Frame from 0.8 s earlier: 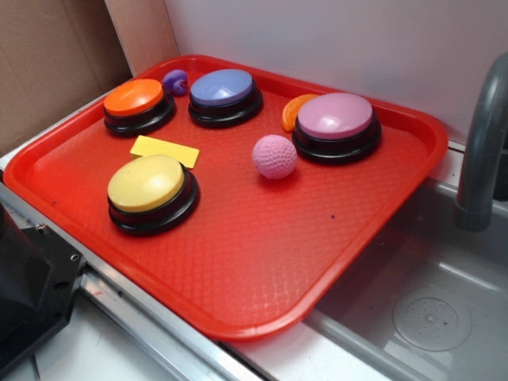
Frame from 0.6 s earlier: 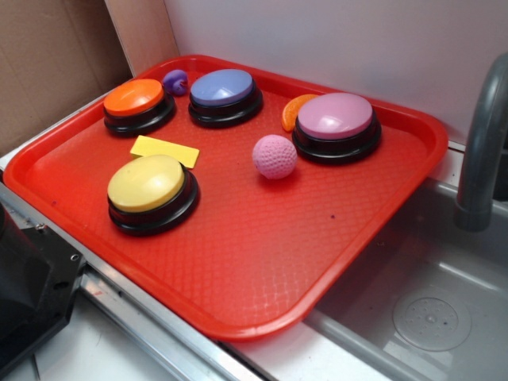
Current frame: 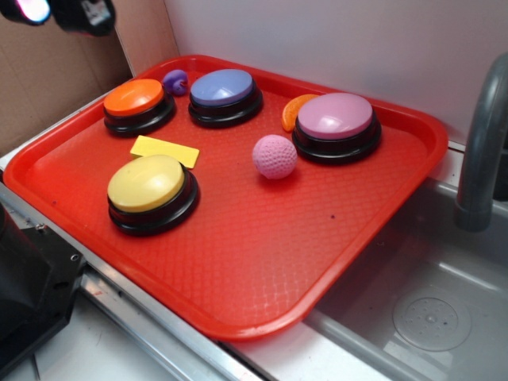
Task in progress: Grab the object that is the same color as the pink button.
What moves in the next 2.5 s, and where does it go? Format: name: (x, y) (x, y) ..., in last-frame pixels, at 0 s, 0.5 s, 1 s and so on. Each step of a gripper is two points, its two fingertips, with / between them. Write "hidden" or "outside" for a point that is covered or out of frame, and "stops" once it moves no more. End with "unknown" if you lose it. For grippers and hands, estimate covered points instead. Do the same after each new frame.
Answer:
pink crocheted ball: (275, 156) (275, 156) (275, 156) (272, 153) (270, 151) (248, 129)
robot's right gripper: (46, 19)/(95, 25) (168, 89)/(227, 96) (249, 144)/(305, 154) (265, 153)/(317, 164) (267, 152)/(304, 161) (234, 109)/(267, 116)

